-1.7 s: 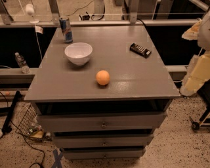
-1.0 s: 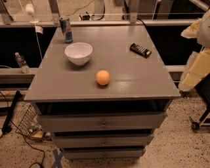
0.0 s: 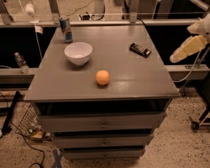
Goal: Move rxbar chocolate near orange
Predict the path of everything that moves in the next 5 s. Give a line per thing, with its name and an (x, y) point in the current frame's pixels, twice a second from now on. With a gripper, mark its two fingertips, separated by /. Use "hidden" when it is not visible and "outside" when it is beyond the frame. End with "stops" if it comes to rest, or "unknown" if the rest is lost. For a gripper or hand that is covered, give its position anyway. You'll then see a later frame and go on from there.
robot gripper with yellow fingers: (172, 60)/(188, 29) (168, 58)/(185, 27) (164, 55)/(182, 26) (157, 55)/(175, 29) (150, 55)/(167, 32) (144, 56)/(160, 36) (140, 58)/(154, 39) (137, 58)/(149, 42) (136, 56)/(143, 45) (136, 53)/(139, 47) (138, 51)/(141, 45)

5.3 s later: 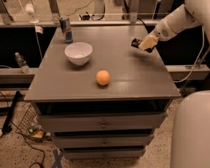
black chocolate rxbar: (143, 46) (141, 49) (139, 52) (136, 56) (131, 64) (125, 72) (123, 76) stops
robot gripper with yellow fingers: (140, 49)/(142, 43) (138, 52)/(140, 46) (137, 55)/(139, 48) (134, 60)/(136, 52) (129, 68)/(130, 60) (124, 77)/(124, 67) (121, 80)/(121, 70) (121, 80)/(121, 70) (120, 80)/(120, 70) (124, 84)/(123, 66) (127, 88)/(126, 62)

